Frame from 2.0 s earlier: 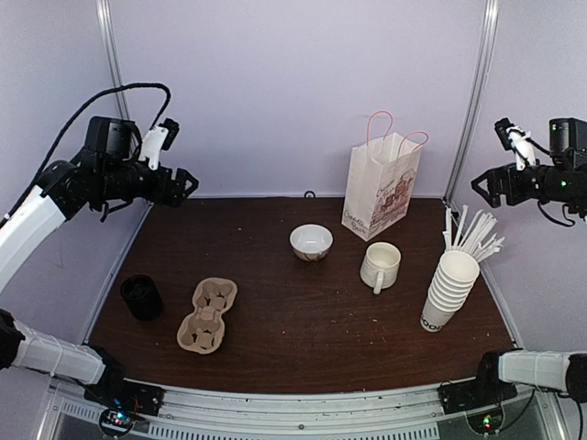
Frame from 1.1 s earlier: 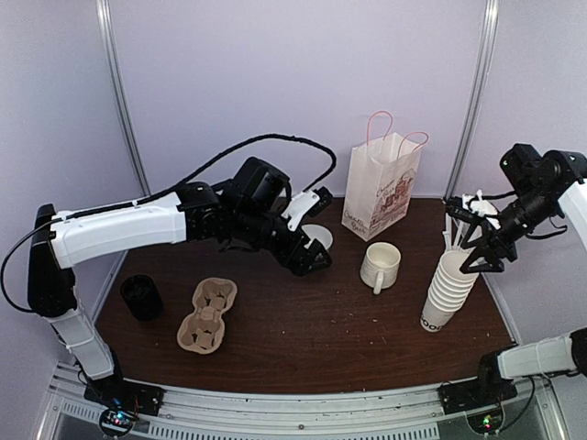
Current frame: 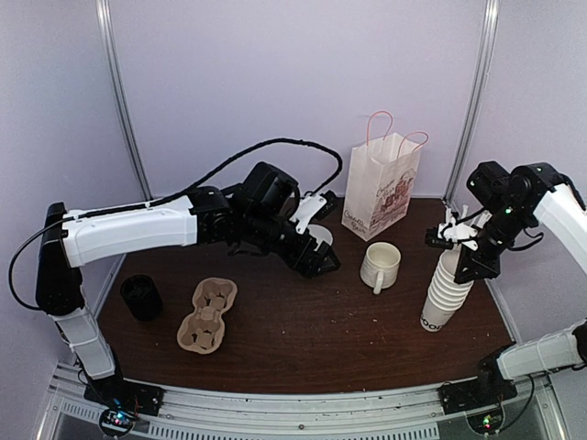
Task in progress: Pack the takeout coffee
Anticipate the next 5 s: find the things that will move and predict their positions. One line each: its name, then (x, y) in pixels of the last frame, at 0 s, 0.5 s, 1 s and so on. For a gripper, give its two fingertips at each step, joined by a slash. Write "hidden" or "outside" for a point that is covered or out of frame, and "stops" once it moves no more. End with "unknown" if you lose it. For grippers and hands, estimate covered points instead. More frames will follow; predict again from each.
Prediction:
white paper cup: (452, 279) (445, 272) (440, 253) (439, 245) (429, 233) (383, 241) (321, 282) (309, 303) (305, 322) stops
stack of white paper cups: (446, 293) (437, 293) (430, 282) stops
robot's left gripper: (316, 247)/(339, 267) (316, 247)/(339, 267) (317, 253)/(340, 272) (318, 251)/(341, 271) (317, 241)/(341, 261) (229, 182)/(260, 192) (194, 214)/(223, 222) (170, 228)/(197, 236) (156, 248)/(183, 258) (160, 241)/(187, 250) (171, 242)/(199, 250)
robot's right gripper: (456, 281)/(457, 277) (450, 268)/(450, 268) (449, 249)/(449, 249) (444, 258)/(444, 258) (459, 200)/(459, 200) (364, 271)/(364, 271) (322, 290)/(322, 290) (311, 309)/(311, 309) (308, 321)/(307, 315) (340, 277)/(338, 264) (428, 263)/(429, 246)

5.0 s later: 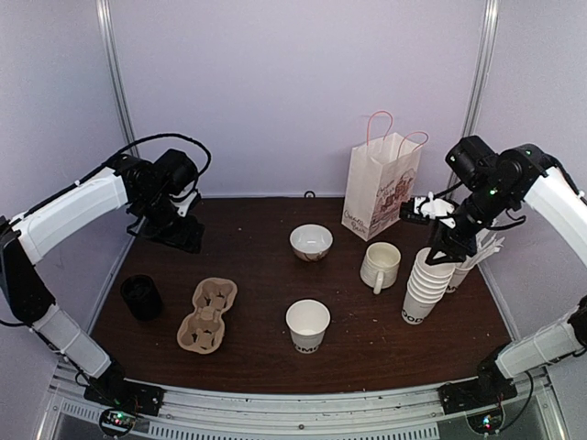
stack of white paper cups: (427, 285) (426, 285) (424, 277) (421, 256) (419, 241) (420, 237) stops
robot's left gripper: (171, 242)/(199, 250) (176, 241)/(204, 248) (179, 244)/(206, 251) (183, 246)/(211, 252) (183, 246)/(210, 253) (180, 245)/(208, 253) (143, 255)/(167, 262) (139, 285)/(160, 291) (145, 292)/(161, 297) (143, 290)/(157, 294) (149, 294)/(155, 296)
robot's right gripper: (428, 263)/(429, 246) (438, 283)/(437, 272) (430, 271)/(430, 271) (425, 254)/(425, 254) (422, 237)/(422, 237) (419, 235)/(422, 224) (419, 211)/(423, 196) (379, 267)/(379, 255) (373, 271)/(373, 260) stops

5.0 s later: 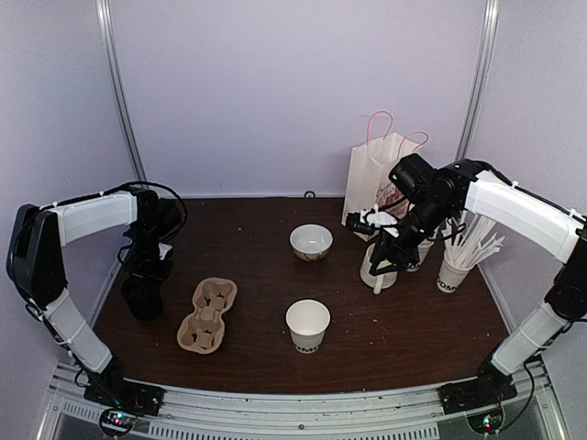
black cup lid: (138, 289) (137, 280) (186, 226) (266, 179) (285, 165) (287, 162) (289, 162) (288, 162) (288, 168) (322, 256) (363, 312)
robot's left gripper: (148, 294)/(155, 296) (147, 288)/(151, 289) (209, 217)/(211, 217) (278, 177)/(279, 176) (287, 161)/(288, 159) (288, 157)/(288, 156) (289, 157)/(289, 155) (290, 157)/(290, 155) (290, 163)/(290, 154) (245, 201)/(257, 197) (241, 240)/(258, 239)
robot's right gripper: (371, 274)/(372, 262) (370, 276)/(370, 265) (362, 248)/(365, 233) (327, 188)/(337, 192) (306, 150)/(308, 168) (296, 147)/(292, 169) (294, 151)/(291, 172) (292, 153)/(287, 173) (291, 159)/(286, 176) (317, 217)/(324, 212) (345, 251)/(353, 234)

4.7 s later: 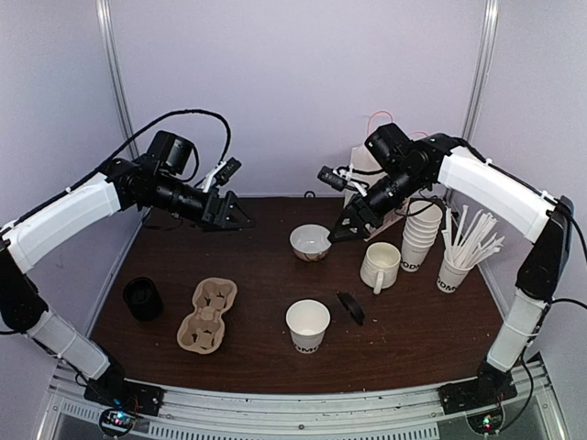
black cup lid: (350, 308) (374, 316) (391, 321) (391, 321) (391, 321) (388, 313) (363, 238) (349, 209) (345, 205) stops
robot's left gripper: (240, 226)/(256, 224) (241, 241)/(258, 241) (241, 220)/(260, 223) (237, 215)/(257, 218) (235, 216)/(255, 219) (234, 214)/(254, 218) (252, 197)/(270, 220) (311, 199)/(328, 248) (320, 179)/(342, 227) (331, 184)/(349, 226) (333, 183)/(352, 223)
robot's right gripper: (331, 240)/(338, 228) (373, 268)/(378, 248) (416, 334)/(411, 317) (398, 341)/(392, 326) (395, 339)/(391, 328) (391, 337)/(390, 334) (363, 254)/(362, 251) (355, 207)/(354, 207) (353, 205)/(352, 206) (353, 201)/(351, 202) (353, 198)/(351, 200)

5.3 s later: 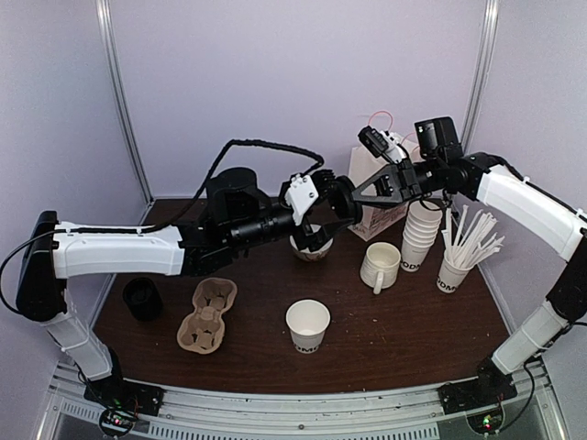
black cup lid: (346, 201) (326, 217) (305, 256) (309, 295) (307, 309) (307, 310) stops
robot's left gripper: (334, 185)/(352, 220) (315, 191)/(330, 225) (292, 260)/(300, 290) (305, 276)/(313, 304) (302, 295)/(308, 322) (303, 295)/(309, 322) (302, 296)/(308, 324) (305, 299)/(310, 327) (309, 296)/(315, 324) (301, 297)/(306, 326) (304, 298)/(309, 328)
robot's right gripper: (353, 197)/(350, 199) (385, 198)/(385, 197) (392, 228)/(398, 221) (392, 238)/(399, 232) stops

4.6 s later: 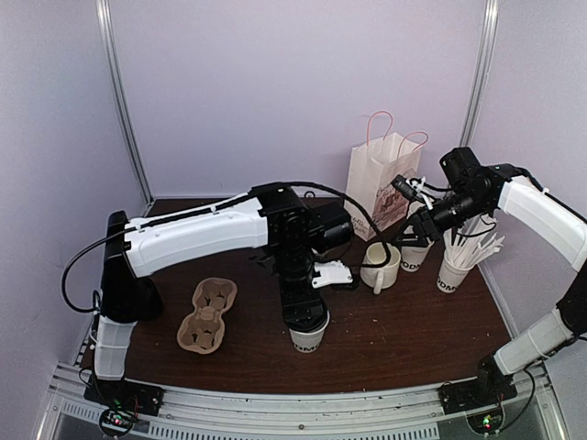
robot's left gripper: (301, 297)/(306, 327) (304, 299)/(310, 330) (307, 294)/(314, 332) (273, 260)/(288, 294) (278, 301)/(297, 308) (287, 311)/(303, 312) (290, 313)/(304, 313) (290, 315)/(303, 315) (286, 309)/(307, 314) (280, 296)/(304, 304) (286, 296)/(304, 298)
robot's right gripper: (391, 243)/(398, 236) (391, 243)/(398, 237) (391, 245)/(398, 238) (375, 250)/(380, 241) (344, 308)/(347, 305) (332, 307)/(335, 307) (328, 311)/(331, 312) (328, 315)/(331, 316) (324, 304)/(328, 304) (327, 296)/(333, 294) (333, 319)/(338, 319)

